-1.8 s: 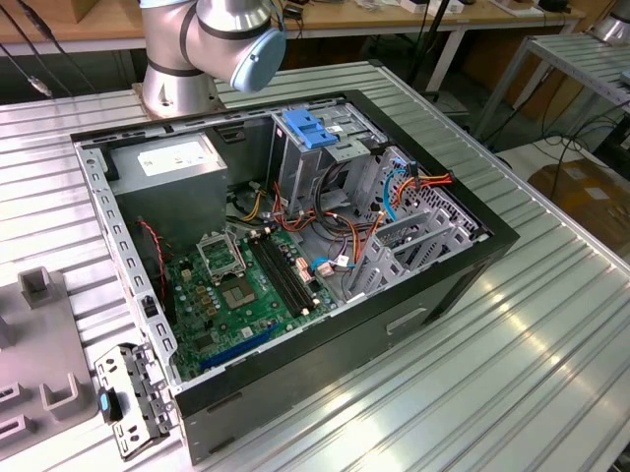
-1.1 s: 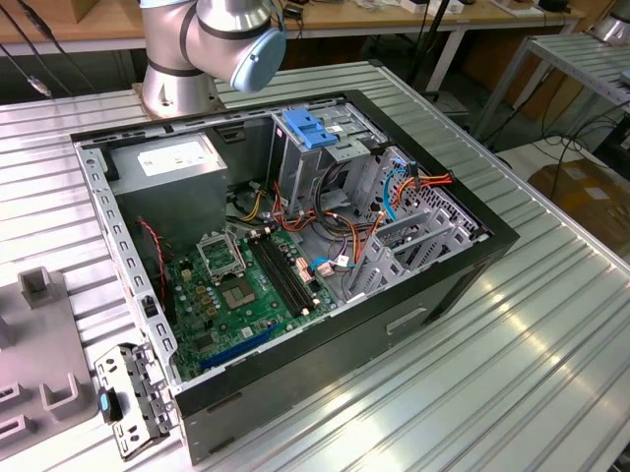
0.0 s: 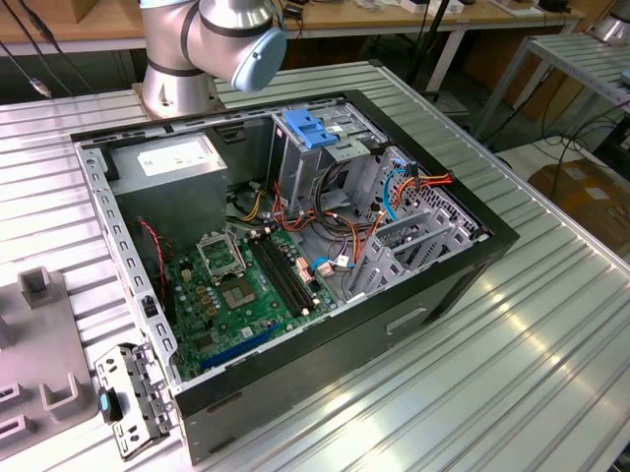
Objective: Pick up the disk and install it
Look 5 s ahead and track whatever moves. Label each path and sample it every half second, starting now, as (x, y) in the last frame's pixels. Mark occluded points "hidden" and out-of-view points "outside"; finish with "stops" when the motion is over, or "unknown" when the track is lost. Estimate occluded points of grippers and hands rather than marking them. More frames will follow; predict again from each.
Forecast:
hard disk in blue caddy: hidden hidden hidden hidden hidden hidden (2, 143) (8, 127) (13, 118) (16, 117) (19, 120)

